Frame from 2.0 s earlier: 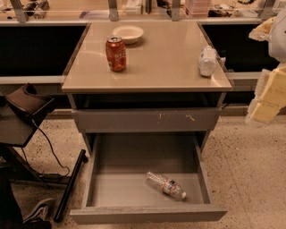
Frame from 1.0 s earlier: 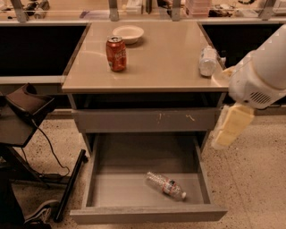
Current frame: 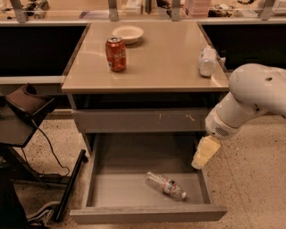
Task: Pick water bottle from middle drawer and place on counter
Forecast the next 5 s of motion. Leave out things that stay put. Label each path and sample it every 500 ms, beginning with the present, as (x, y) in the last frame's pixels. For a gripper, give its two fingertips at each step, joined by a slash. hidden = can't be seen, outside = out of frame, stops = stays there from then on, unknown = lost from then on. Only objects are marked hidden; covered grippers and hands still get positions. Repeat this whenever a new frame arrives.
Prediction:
robot gripper with yellow fingers: (196, 166)/(206, 120) (195, 167)/(206, 122) (180, 169)/(191, 129) (165, 172)/(180, 138) (160, 171)/(176, 140) (156, 176)/(171, 147) (148, 194)/(161, 167) (147, 192)/(160, 166) (146, 189)/(160, 165) (144, 188)/(160, 166) (140, 190)/(156, 170)

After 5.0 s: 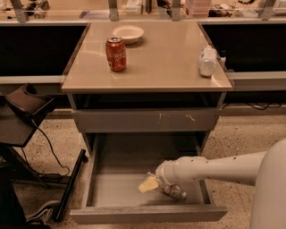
clear water bottle with red-striped label: (166, 186) (165, 187) (166, 188) (168, 190) (169, 191) stops
robot gripper with yellow fingers: (140, 190)/(156, 170) (136, 195)/(151, 175) (136, 196)/(149, 178) (139, 193)/(148, 180) (141, 191)/(147, 182) (143, 189)/(148, 182) (146, 187)/(149, 183) (142, 191)/(149, 181) (138, 195)/(150, 179) (136, 197)/(151, 177) (139, 198)/(152, 177)

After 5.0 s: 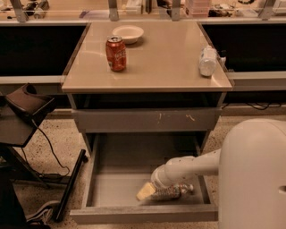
robot gripper with yellow fingers: (139, 198)/(152, 177) (147, 198)/(156, 173) (147, 195)/(156, 171) (150, 192)/(159, 169) (155, 190)/(163, 168) (158, 189)/(166, 168) (160, 190)/(166, 169) (163, 193)/(168, 171) (163, 197)/(169, 174) (164, 198)/(169, 177) (164, 194)/(170, 177)

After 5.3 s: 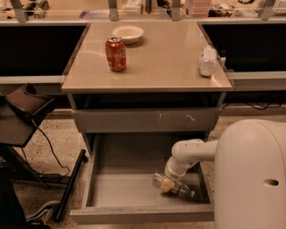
clear water bottle with red-striped label: (173, 186) (173, 185) (177, 181) (183, 177) (190, 153) (200, 123) (200, 108) (197, 101) (193, 94) (190, 71) (187, 47)
robot gripper with yellow fingers: (164, 191)/(170, 178) (164, 189)/(170, 178) (167, 184)/(172, 174) (171, 179)/(178, 168) (176, 157)/(183, 143) (183, 127)/(191, 110) (184, 112)/(191, 95) (181, 104)/(187, 88) (177, 97)/(182, 82) (175, 73)/(182, 58) (173, 49)/(182, 34)

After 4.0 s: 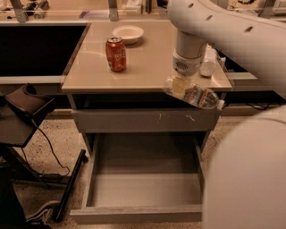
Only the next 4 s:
clear water bottle with red-striped label: (193, 94) (190, 71) (187, 47) (184, 35) (182, 46) (181, 54) (182, 53) (183, 54) (179, 57)
robot gripper with yellow fingers: (177, 97)/(182, 82) (175, 73)/(182, 58) (173, 49)/(182, 34) (172, 36)/(181, 22) (170, 45)/(180, 33) (169, 51)/(179, 40) (170, 51)/(180, 40) (170, 51)/(182, 39) (163, 53)/(190, 38)

